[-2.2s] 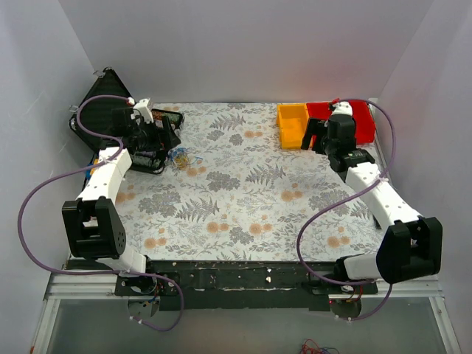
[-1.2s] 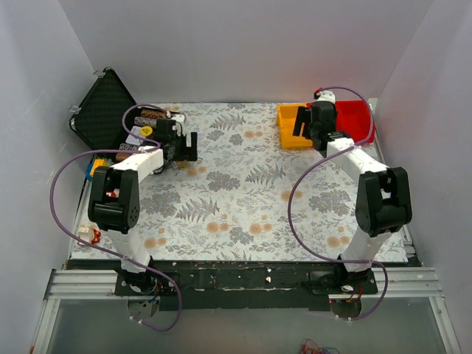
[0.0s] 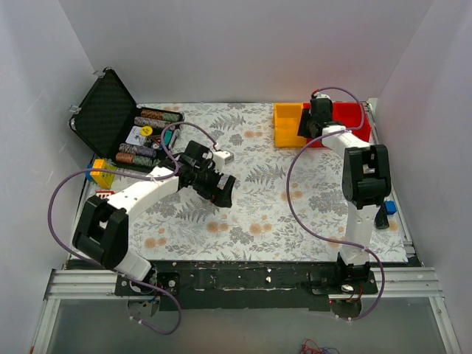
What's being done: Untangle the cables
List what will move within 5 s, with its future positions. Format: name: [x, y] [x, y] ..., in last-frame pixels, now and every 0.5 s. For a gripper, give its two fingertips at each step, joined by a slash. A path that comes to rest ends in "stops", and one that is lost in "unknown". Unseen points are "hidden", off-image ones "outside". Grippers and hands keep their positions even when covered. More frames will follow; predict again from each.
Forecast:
yellow and red bin tray: [322, 124] [292, 130] [272, 138] [253, 147] [253, 148] [254, 149] [254, 149] [251, 151] [248, 156] [248, 166] [247, 168]
long blue cable: hidden [209, 193] hidden hidden hidden [215, 190] [217, 190] [232, 210] [242, 221] stops
short blue cable: hidden [208, 194] hidden hidden hidden [215, 191] [216, 191] [232, 211] [241, 223] stops
yellow cable: hidden [216, 195] hidden hidden hidden hidden [221, 192] [236, 212] [246, 224] stops
robot's left gripper: [214, 194]/[231, 206] [200, 179]/[221, 192] [207, 198]/[223, 212] [214, 203]/[229, 221] [193, 169]/[215, 180] [196, 161]/[218, 167] [197, 161]/[212, 164] [197, 165]/[207, 167] [195, 170]/[201, 173] [189, 174]/[205, 183] [186, 163]/[207, 176]
robot's right gripper: [300, 132]/[308, 133] [273, 139]/[277, 139] [251, 152]/[256, 151] [234, 161]/[241, 160] [232, 184]/[248, 181] [217, 196]/[233, 189] [221, 195]/[227, 192] [241, 226]/[243, 225] [247, 230]/[259, 224] [250, 215]/[264, 211] [255, 220]/[267, 216]

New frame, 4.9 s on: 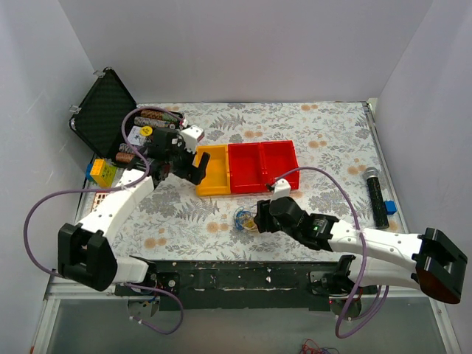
long blue cable: [243, 219] [245, 218] [246, 218] [246, 218] [246, 218] [246, 218] [245, 217] [243, 212] [244, 221] [243, 219] [246, 194]
short blue cable: [242, 221] [243, 221] [243, 221] [243, 221] [243, 221] [243, 221] [242, 220] [242, 214] [246, 224] [245, 224] [252, 230]
yellow cable: [249, 223] [250, 223] [251, 223] [251, 223] [251, 223] [251, 223] [250, 222] [247, 217] [251, 228] [252, 229] [255, 236]
robot's left gripper: [183, 163]/[206, 176] [221, 210]/[231, 221] [228, 210]/[235, 217] [233, 210]/[236, 213] [236, 210]/[238, 211] [234, 208]/[239, 213] [238, 212]/[239, 213] [243, 202]/[244, 203] [244, 207]/[245, 208] [244, 197]/[244, 198] [248, 169]/[248, 170]
robot's right gripper: [255, 219]/[267, 215] [260, 220]/[269, 217] [263, 218]/[269, 217] [263, 219]/[268, 218] [263, 222]/[269, 220] [261, 221]/[268, 219] [260, 222]/[267, 220] [260, 218]/[268, 216] [249, 211]/[263, 202] [240, 214]/[253, 204] [231, 217]/[240, 209]

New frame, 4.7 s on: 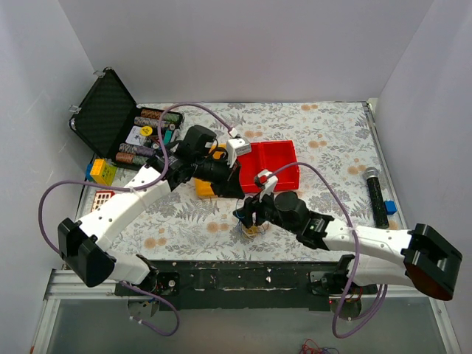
long blue cable: [242, 215] [249, 176] [225, 133] [162, 82] [159, 88] [200, 109] [208, 113] [220, 120] [213, 123] [201, 116] [194, 105]
short blue cable: [246, 221] [257, 237] [253, 233] [251, 237] [252, 239] [255, 239] [258, 237] stops
yellow cable: [253, 229] [257, 241] [260, 251] [264, 251] [268, 251] [271, 252] [274, 253] stops
robot's left gripper: [244, 196]/[245, 197] [247, 135]/[248, 137] [195, 46]/[196, 48] outside [98, 2]/[101, 3] [187, 67]/[189, 67] [196, 72]/[198, 73] [201, 85]/[203, 85] [200, 85]/[202, 86] [200, 92]/[202, 92] [179, 61]/[181, 62]
robot's right gripper: [233, 212]/[244, 203] [233, 225]/[243, 218] [246, 240]/[257, 232] [251, 240]/[263, 233] [256, 238]/[265, 233] [259, 236]/[268, 231] [263, 237]/[272, 233] stops

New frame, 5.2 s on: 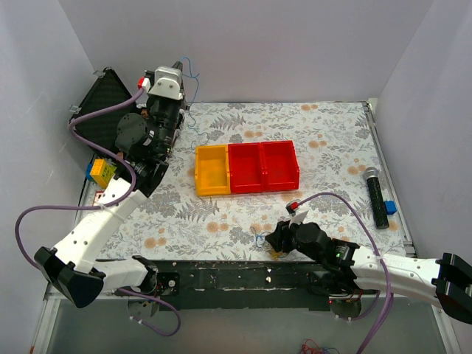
long blue cable: [195, 107] [190, 97] [182, 77] [195, 93] [204, 114] [210, 140] [215, 155] [217, 166] [217, 171] stops
robot's left gripper: [179, 62]/[181, 62] [170, 37]/[172, 38] [159, 17]/[162, 18] [178, 47]/[180, 48] [190, 76]/[192, 77] [191, 79]/[193, 80] [199, 108]/[201, 109] [212, 140]/[213, 141] [210, 158]/[211, 158] [204, 156]/[217, 166] [206, 140]/[226, 156]

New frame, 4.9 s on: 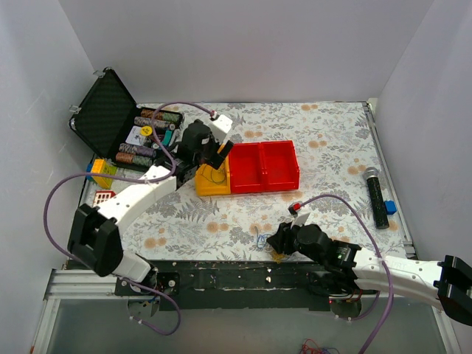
short blue cable: [263, 238] [261, 238] [261, 238] [263, 237] [265, 226] [271, 207] [258, 142] [254, 143] [250, 146] [246, 150] hidden
robot's left gripper: [200, 140]/[220, 153] [233, 202]/[241, 226] [251, 222]/[254, 247] [260, 235]/[260, 240] [262, 220]/[262, 221] [265, 190]/[266, 191] [267, 111]/[268, 113] [254, 76]/[256, 78] [263, 115]/[264, 116] [242, 119]/[244, 121] [215, 126]/[216, 127]

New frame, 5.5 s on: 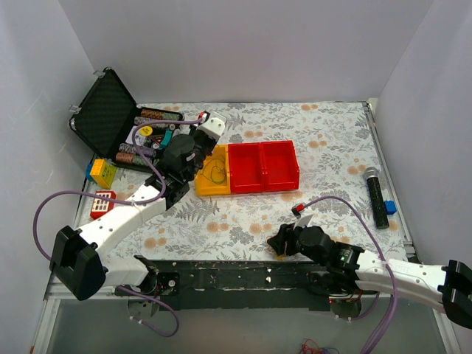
short blue cable: hidden [206, 103] [199, 86] [203, 99] [206, 113] [210, 127] hidden hidden hidden hidden [210, 162]
robot's left gripper: [210, 123]/[211, 124] [205, 102]/[206, 103] [201, 84]/[203, 85] [201, 89]/[203, 90] [207, 110]/[209, 111] [207, 127]/[209, 128] [207, 140]/[208, 141] [213, 164]/[214, 165] [215, 169]/[217, 170] [205, 154]/[221, 168] [241, 185]/[249, 209]

